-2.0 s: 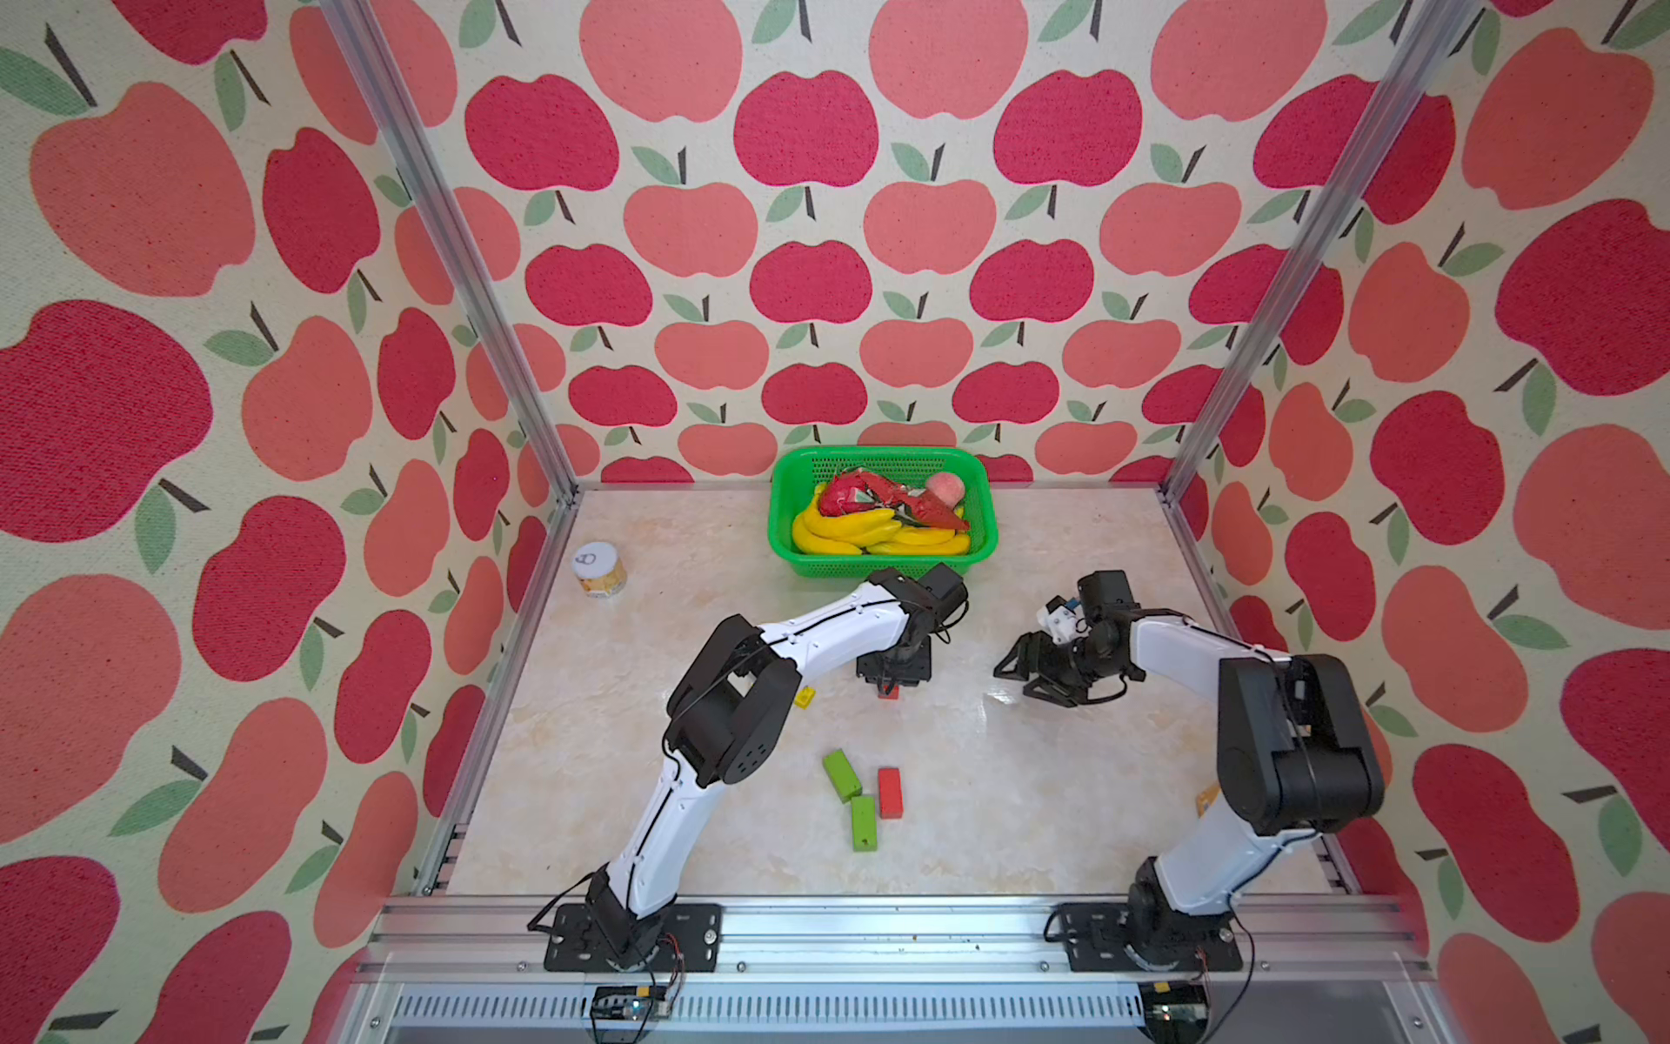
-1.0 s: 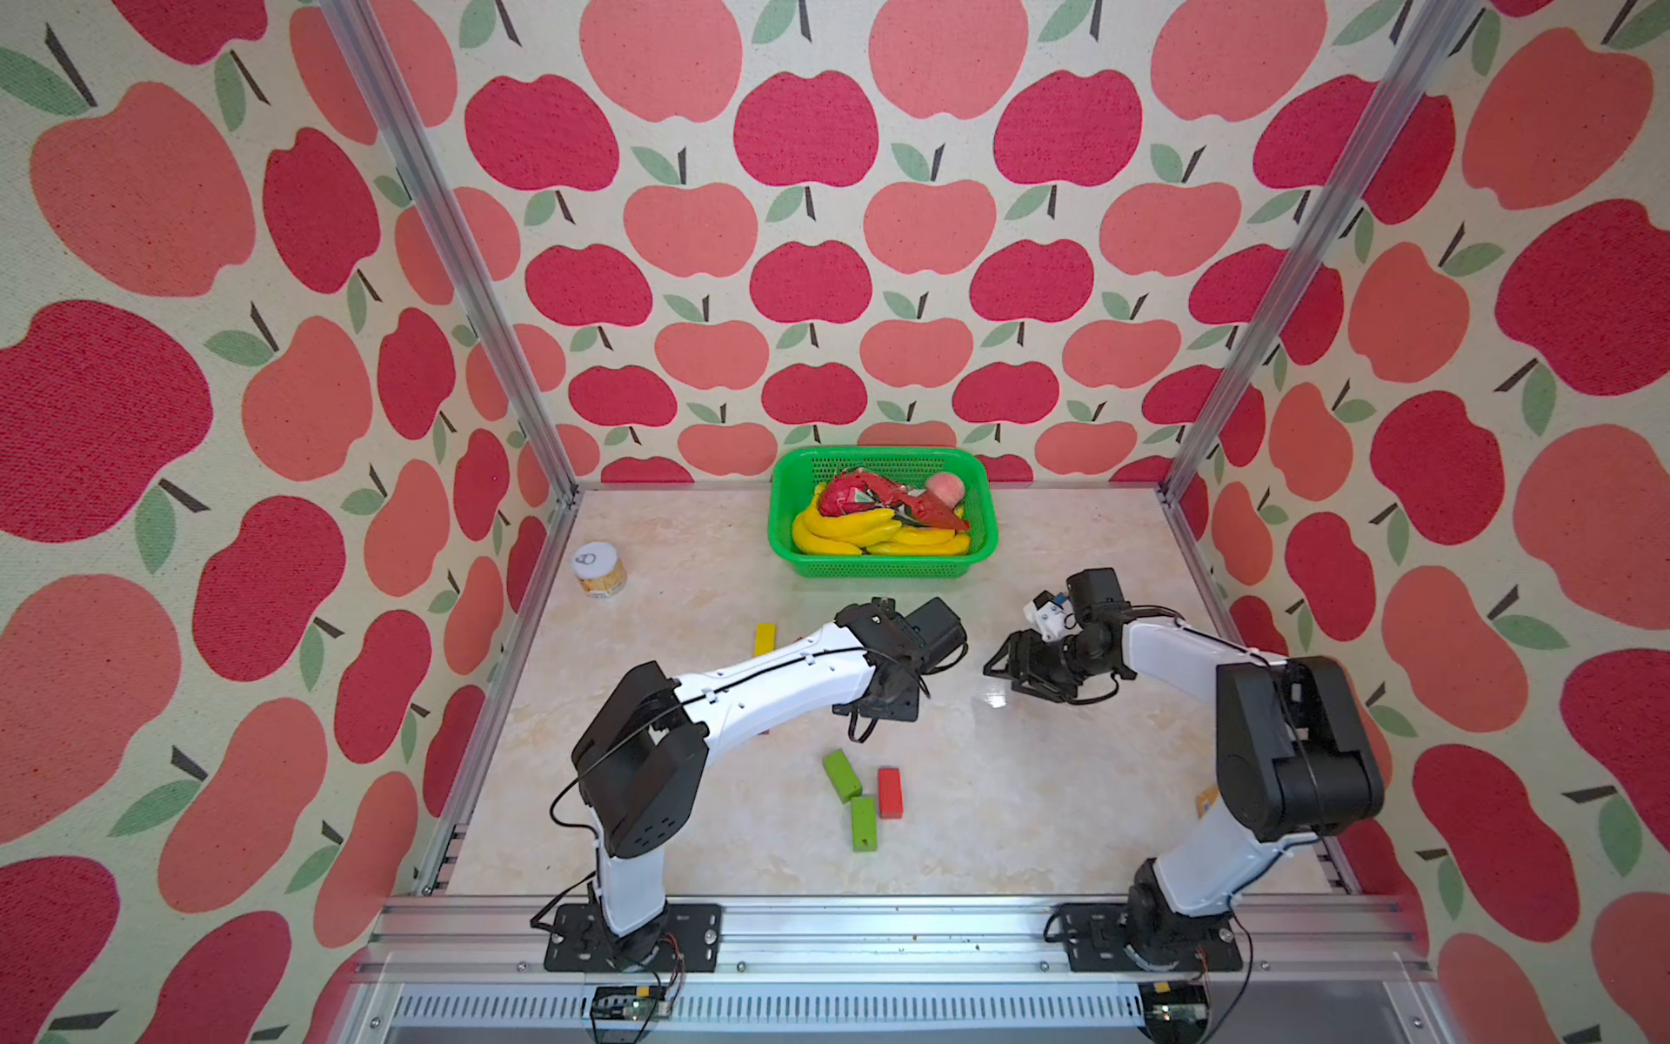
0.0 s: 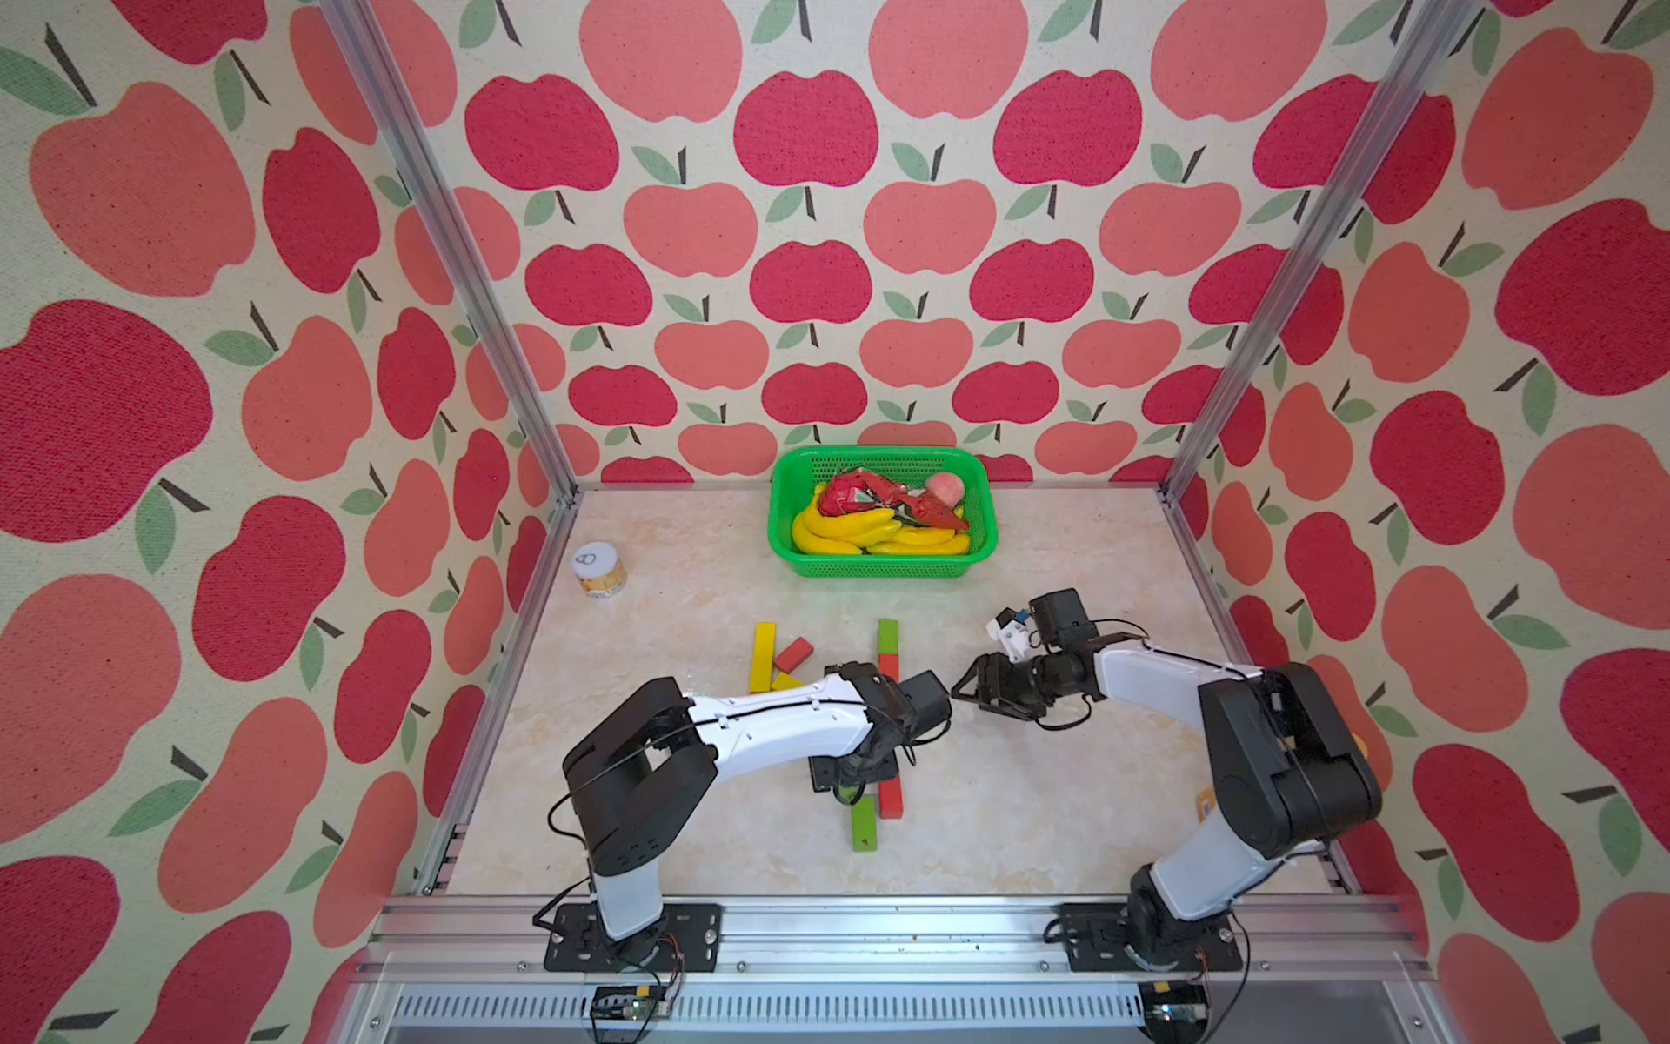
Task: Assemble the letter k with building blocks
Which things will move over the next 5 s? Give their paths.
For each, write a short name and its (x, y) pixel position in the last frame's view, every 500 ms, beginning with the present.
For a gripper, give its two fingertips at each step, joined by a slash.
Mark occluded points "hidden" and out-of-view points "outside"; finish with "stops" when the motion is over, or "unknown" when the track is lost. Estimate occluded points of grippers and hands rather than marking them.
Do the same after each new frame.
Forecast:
green block: (840, 773) (843, 775) (852, 762) (865, 742) (878, 722) (882, 716) stops
robot's left gripper: (822, 774)/(863, 767) (828, 780)/(851, 775) (828, 769)/(848, 767) (845, 705)/(865, 707) (878, 709)/(897, 712) (877, 714)/(897, 716) (878, 719)/(897, 721) (876, 716)/(895, 717) (877, 713)/(896, 714) (876, 711)/(900, 712) (870, 706)/(913, 712)
robot's right gripper: (952, 693)/(980, 705) (952, 692)/(979, 704) (957, 686)/(986, 698) (979, 651)/(1009, 664) (997, 646)/(1026, 662) (993, 654)/(1020, 670) stops

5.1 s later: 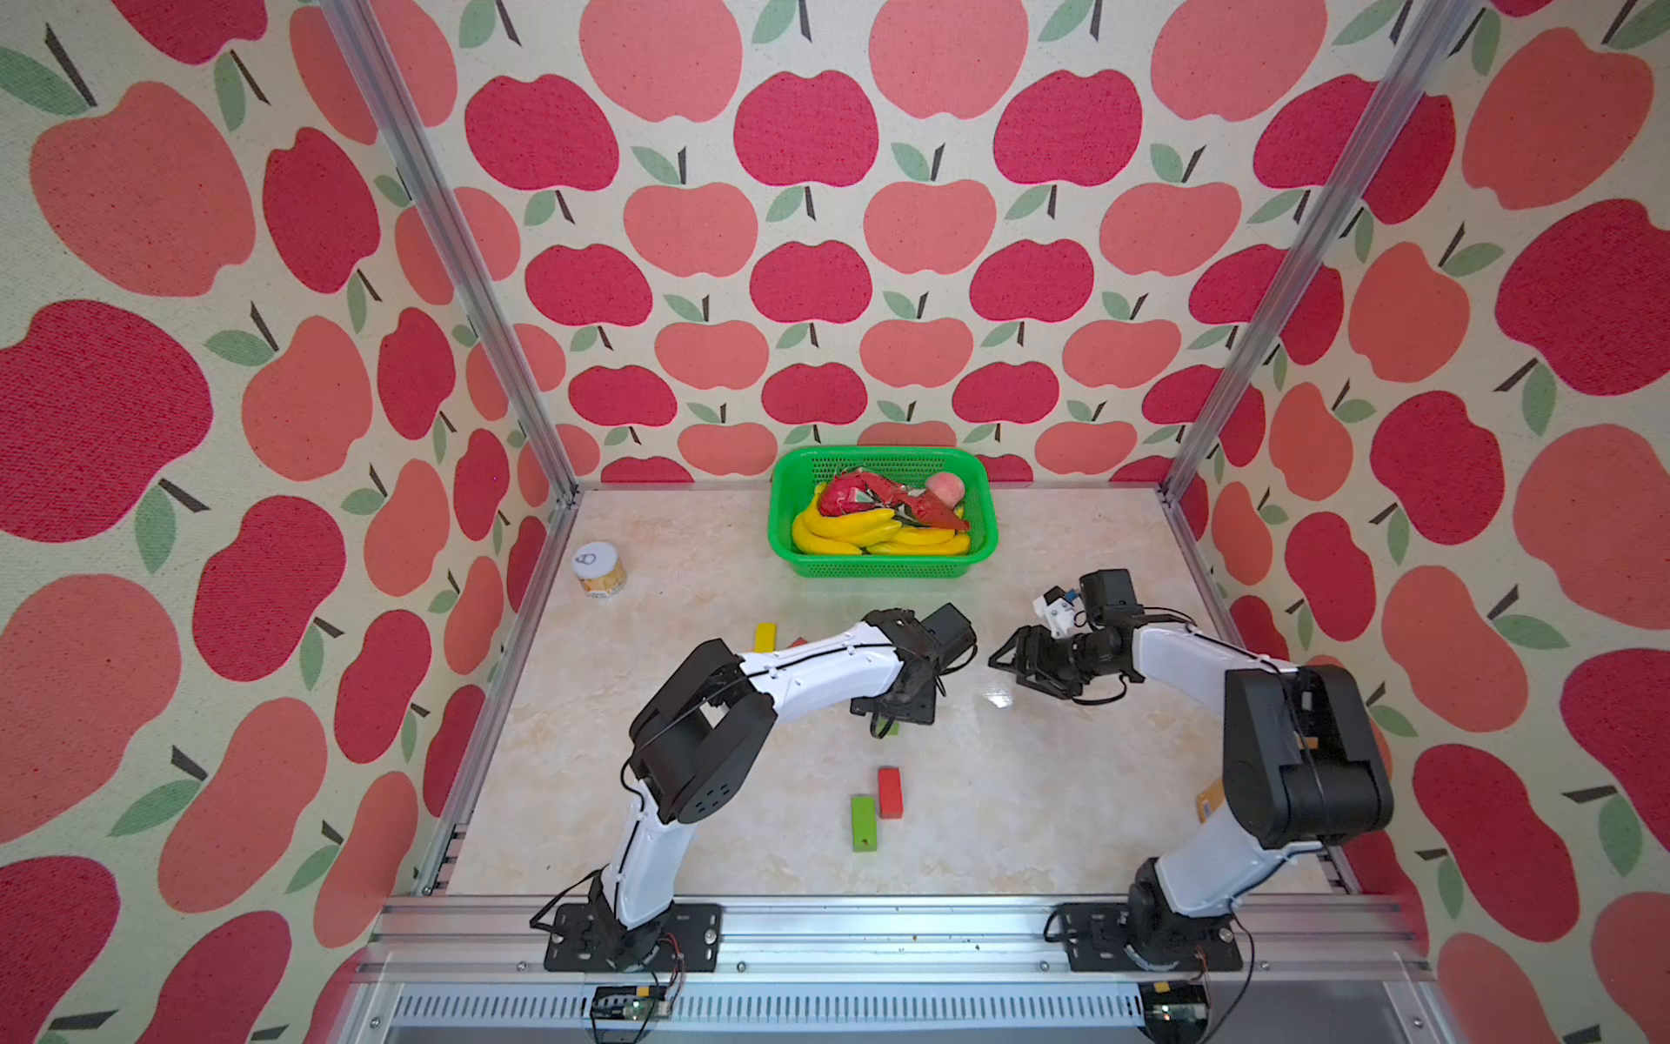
robot's left gripper: (869, 702)/(914, 709) (851, 689)/(899, 696) (845, 795)/(894, 805) (831, 831)/(880, 838) (838, 832)/(881, 838) (829, 842)/(851, 845) (809, 804)/(831, 811) (895, 664)/(913, 677) (936, 629)/(948, 646) (929, 645)/(937, 661) (928, 655)/(936, 671)
robot's right gripper: (990, 662)/(1017, 679) (980, 661)/(1009, 676) (964, 662)/(995, 679) (955, 677)/(994, 698) (953, 683)/(987, 702) (940, 749)/(977, 764) (945, 737)/(980, 754) (978, 658)/(1010, 684) (1031, 631)/(1059, 667) stops

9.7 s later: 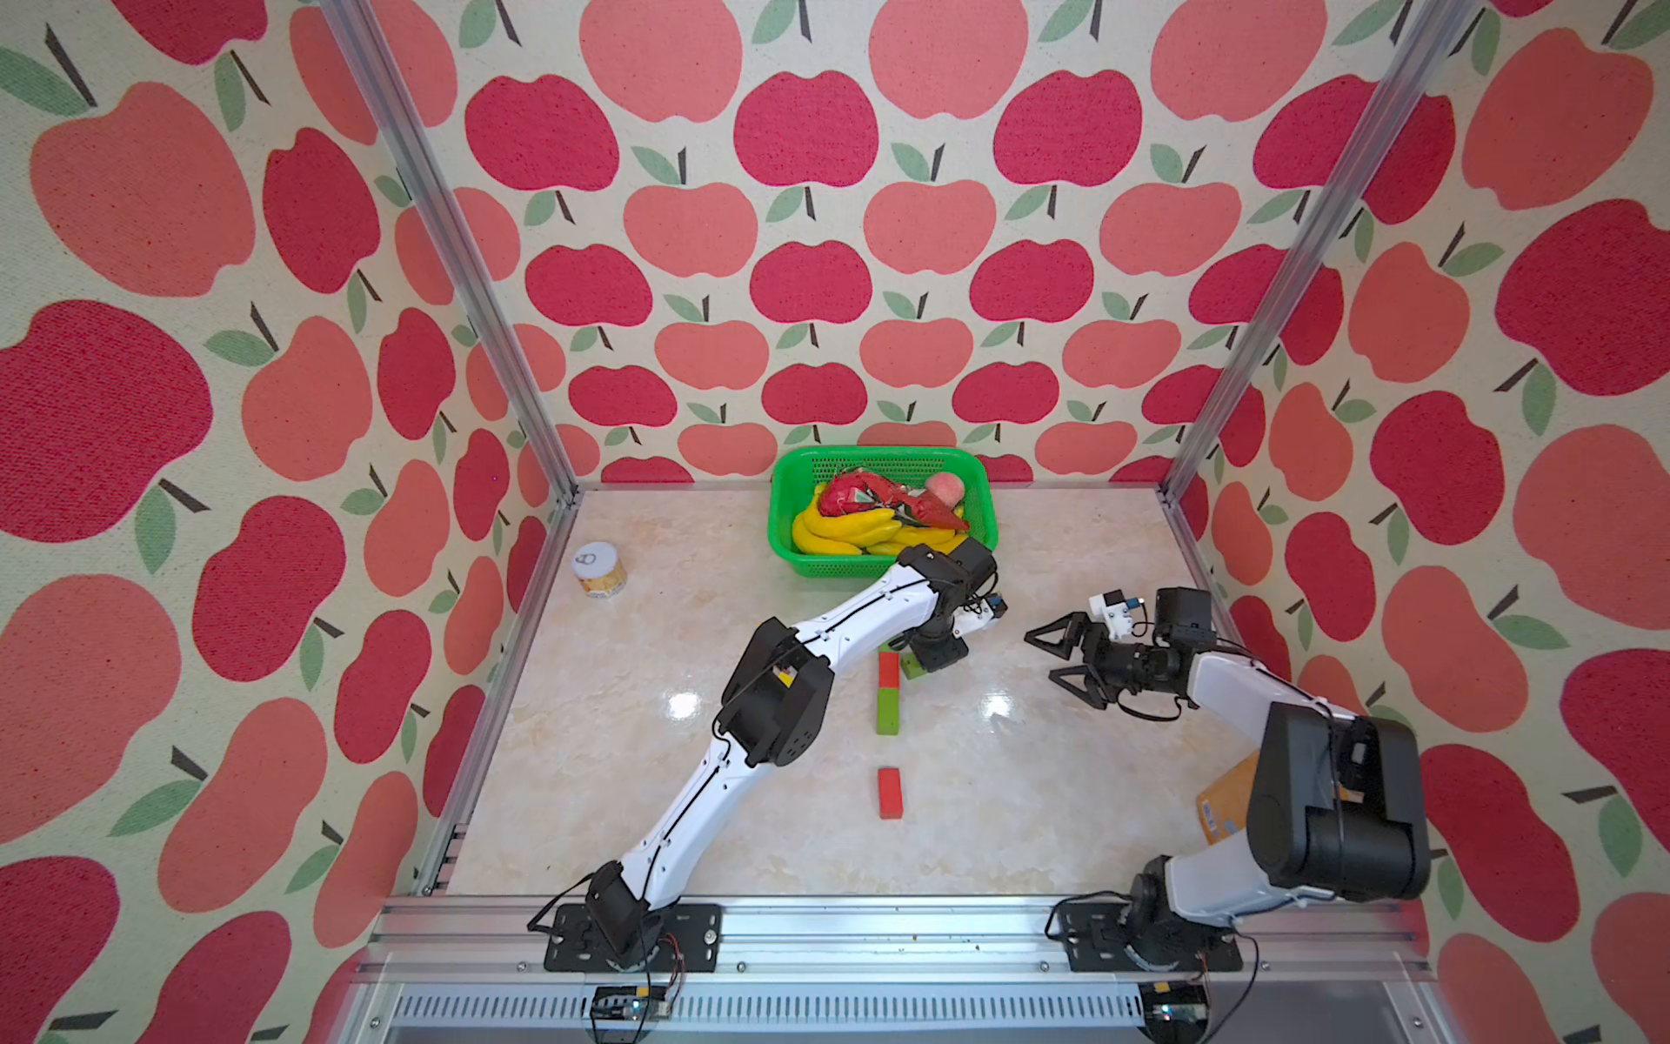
robot's left gripper: (929, 650)/(937, 665) (926, 649)/(935, 664) (918, 643)/(935, 672) (934, 620)/(953, 651) (905, 571)/(946, 619) (820, 653)/(869, 685) (769, 694)/(817, 688) (753, 723)/(802, 709) (749, 725)/(799, 710) (751, 725)/(801, 710) (761, 708)/(811, 694)
robot's right gripper: (1027, 637)/(1050, 674) (1027, 637)/(1049, 675) (1025, 638)/(1048, 676) (1023, 640)/(1047, 679) (998, 643)/(1024, 677) (919, 670)/(961, 681) (873, 744)/(926, 743) (865, 783)/(907, 778) (875, 812)/(908, 806) (885, 804)/(905, 800) (949, 764)/(969, 759)

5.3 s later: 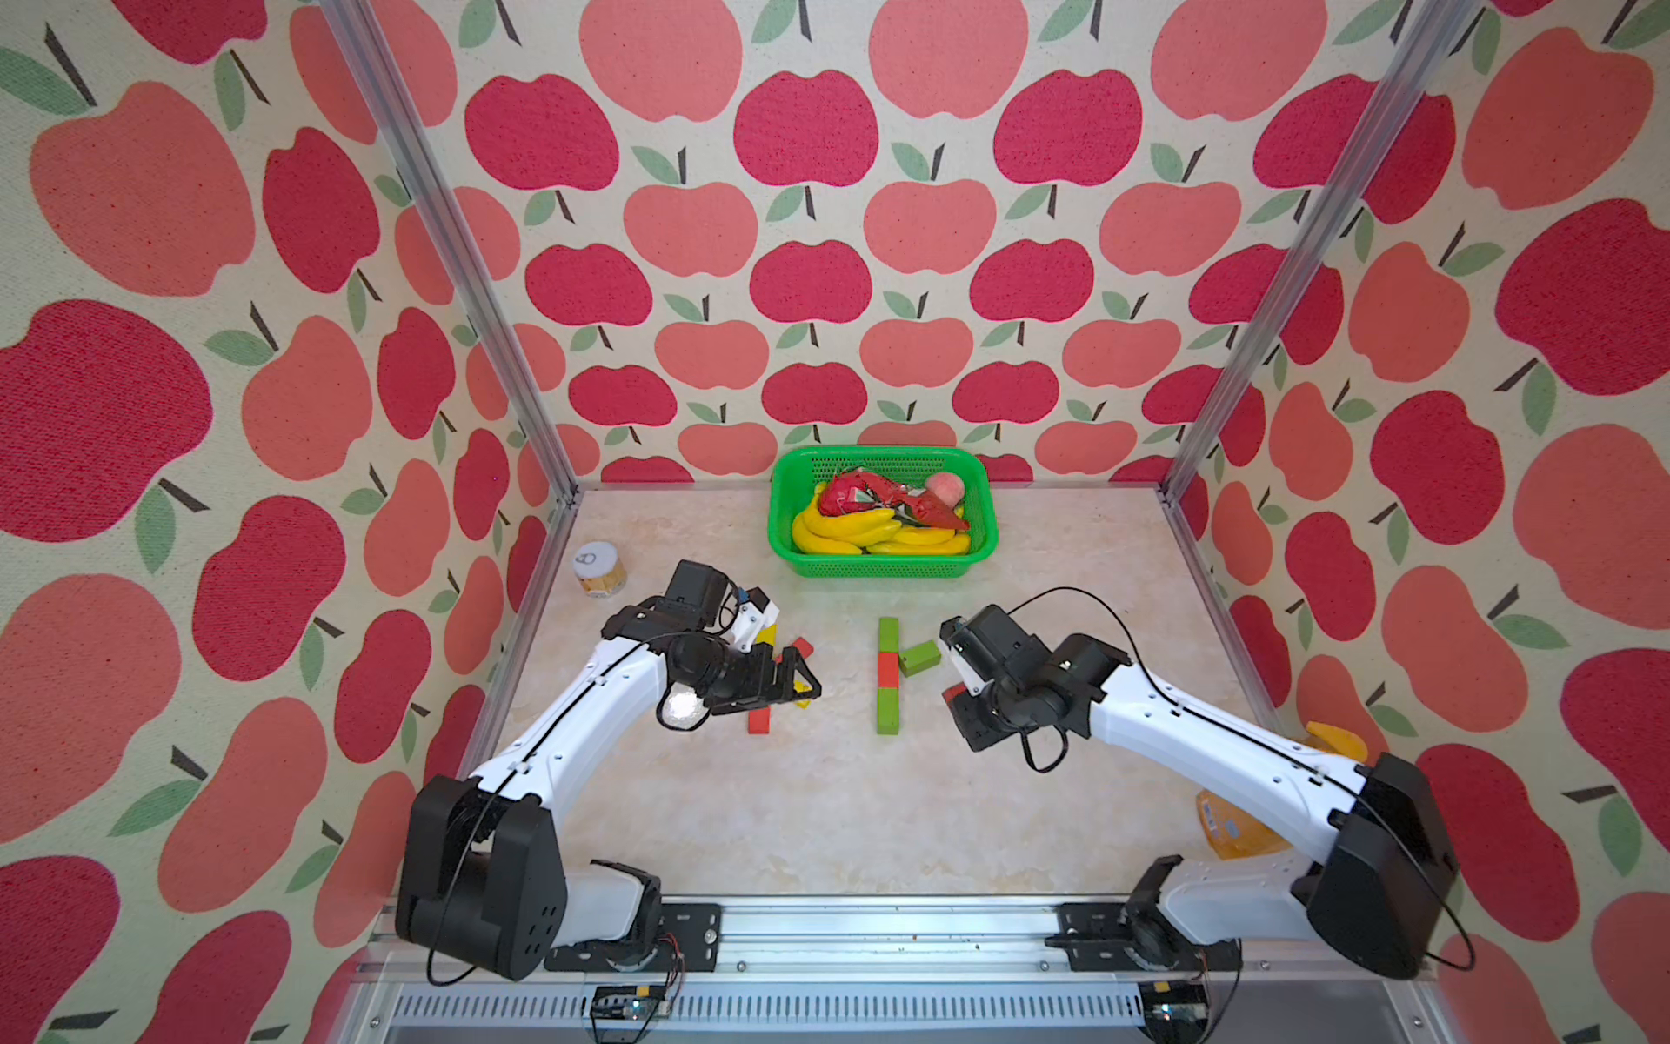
red block: (963, 702) (965, 683) (946, 693) (936, 699) stops
robot's left gripper: (769, 702)/(819, 691) (775, 678)/(824, 668) (780, 665)/(826, 651) (784, 648)/(828, 636) stops
robot's right gripper: (959, 725)/(978, 715) (970, 701)/(984, 686) (949, 711)/(959, 696) (939, 716)/(948, 701) (934, 714)/(942, 699) (931, 710)/(939, 696) (929, 712)/(939, 694) (925, 675)/(940, 655) (926, 744)/(942, 742) (935, 727)/(959, 727) (927, 721)/(950, 720)

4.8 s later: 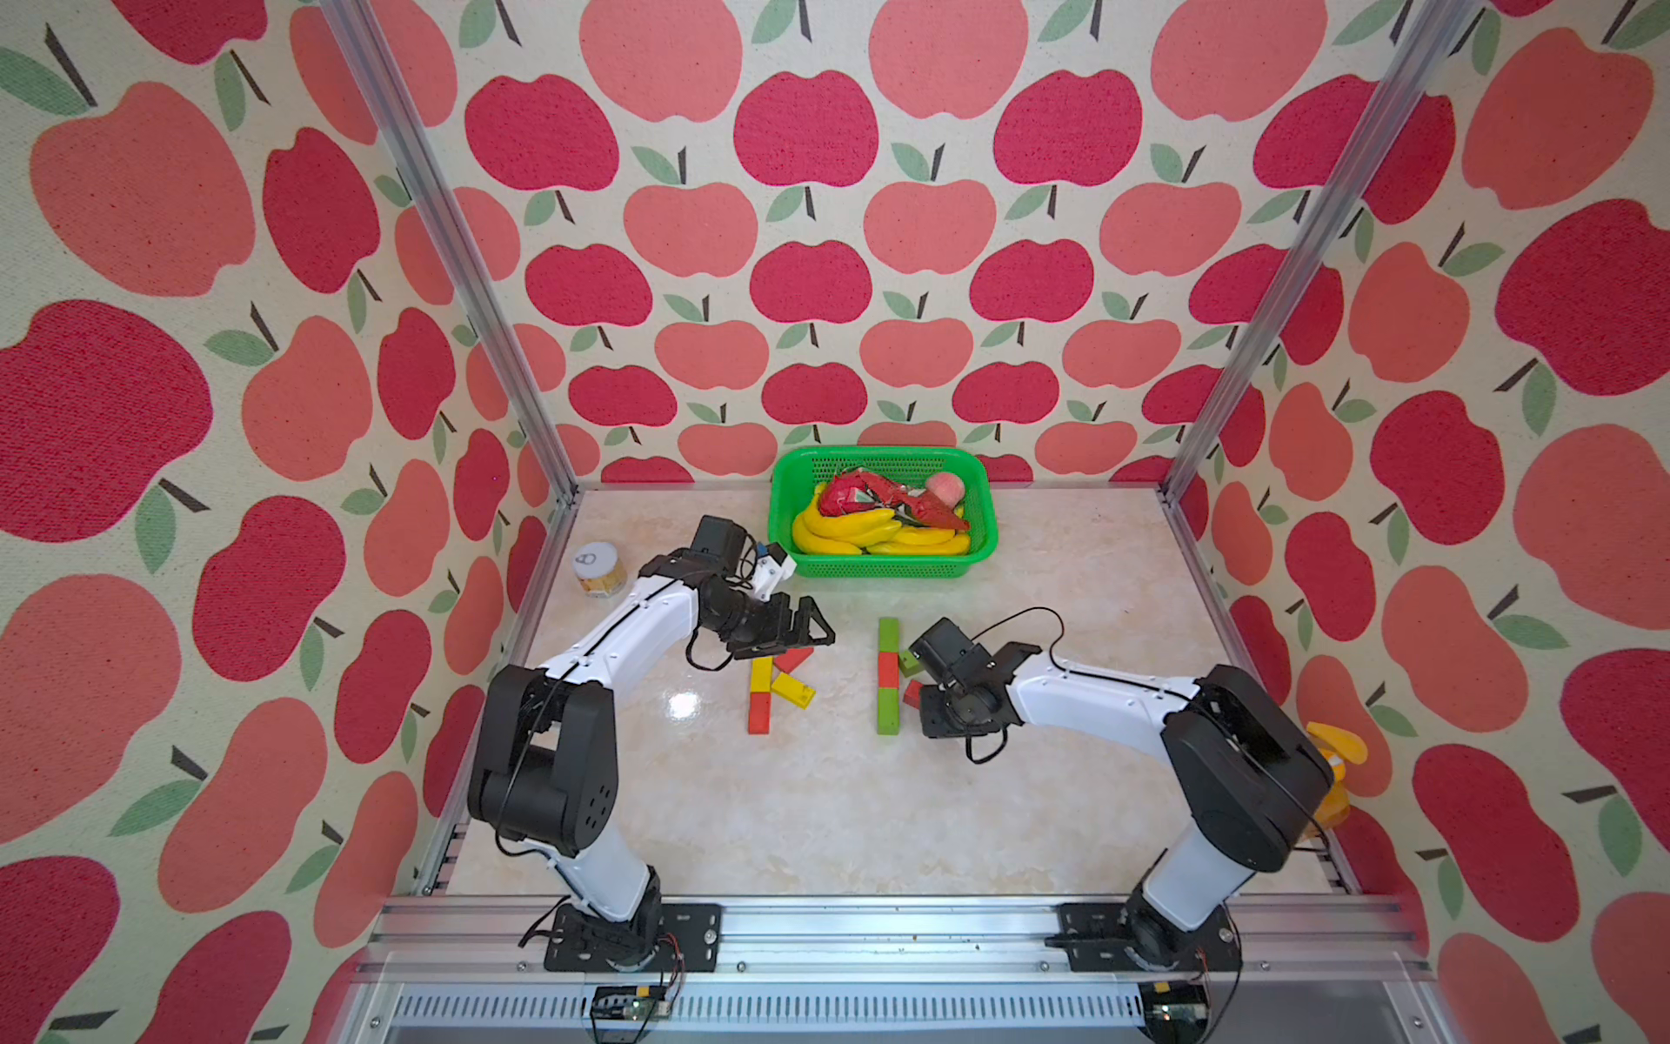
robot's left gripper: (787, 648)/(833, 638) (787, 648)/(833, 638) (789, 650)/(835, 640) (789, 651)/(836, 642) (790, 652)/(836, 643) (790, 653)/(836, 644) (791, 654)/(838, 645) (791, 655)/(838, 645) (791, 646)/(839, 642) (686, 585)/(750, 594) (618, 644)/(683, 636)
robot's right gripper: (929, 720)/(953, 720) (920, 717)/(944, 716) (919, 711)/(941, 711) (918, 709)/(940, 709) (920, 707)/(942, 708) (921, 704)/(942, 705) (915, 703)/(939, 704) (911, 702)/(942, 703) (919, 631)/(975, 630) (1025, 620)/(1090, 626) (1089, 629)/(1156, 642)

